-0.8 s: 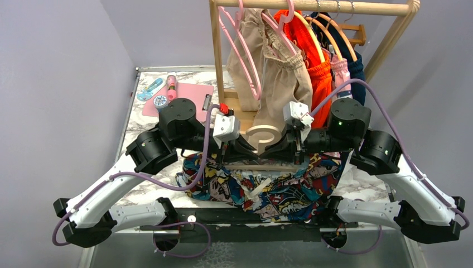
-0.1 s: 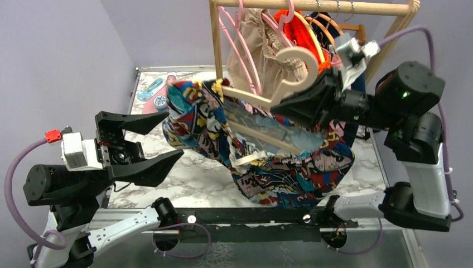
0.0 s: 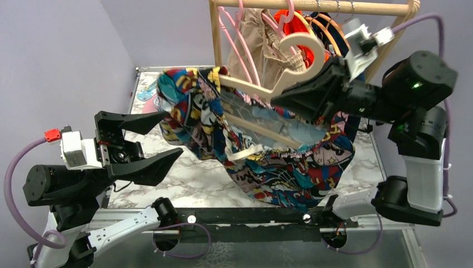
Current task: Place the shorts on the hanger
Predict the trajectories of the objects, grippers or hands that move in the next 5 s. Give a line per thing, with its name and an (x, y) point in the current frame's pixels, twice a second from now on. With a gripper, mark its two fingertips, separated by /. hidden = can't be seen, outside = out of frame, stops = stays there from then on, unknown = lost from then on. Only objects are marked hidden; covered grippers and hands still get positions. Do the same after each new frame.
colorful comic-print shorts: (260, 138) (263, 153) (265, 169) (278, 177) (292, 177) (288, 166) (278, 146) (270, 128) (267, 113) (268, 107) (262, 100)
light wooden hanger: (272, 100) (274, 112) (276, 124) (282, 131) (290, 132) (289, 119) (281, 95) (271, 74) (268, 55) (271, 47) (267, 38)
robot's left gripper: (166, 112)/(180, 146) (100, 114)/(115, 156) (112, 108)/(131, 147) (155, 107)/(175, 139) (196, 111)/(216, 137) (204, 121)/(223, 142) (201, 135)/(219, 153) (205, 146)/(222, 162) (204, 149)/(220, 163) stops
robot's right gripper: (273, 100)/(273, 99) (268, 119)/(269, 118) (292, 134)/(292, 134) (281, 133)/(281, 132) (293, 131)/(293, 130) (295, 114)/(295, 114) (281, 93)/(281, 92) (278, 70)/(278, 70) (270, 53)/(271, 53) (277, 44)/(278, 44) (274, 33)/(275, 33)

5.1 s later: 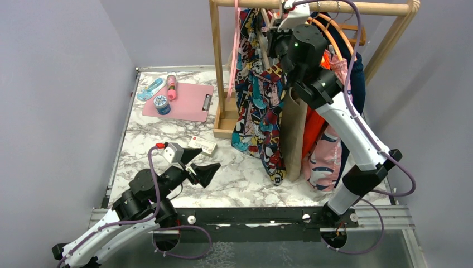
light wooden hanger: (266, 36) (258, 32) (256, 33) (256, 33) (261, 38) stops
robot's left gripper: (203, 149)/(220, 163) (203, 149)/(220, 163) (203, 149)/(220, 163) (203, 149)/(220, 163) (202, 149)/(220, 163) (202, 149)/(220, 163) (202, 149)/(219, 163) (203, 149)/(220, 163) (201, 149)/(220, 160) (189, 148)/(212, 149) (185, 154)/(207, 148)
robot's right gripper: (268, 32)/(269, 32) (262, 27)/(263, 27) (258, 32)/(258, 32) (249, 38)/(262, 36) (270, 47)/(287, 44) (268, 78)/(283, 74) (287, 78)/(291, 77) (274, 89)/(284, 85) (286, 105)/(307, 97) (289, 113)/(312, 109) (284, 123)/(305, 116)

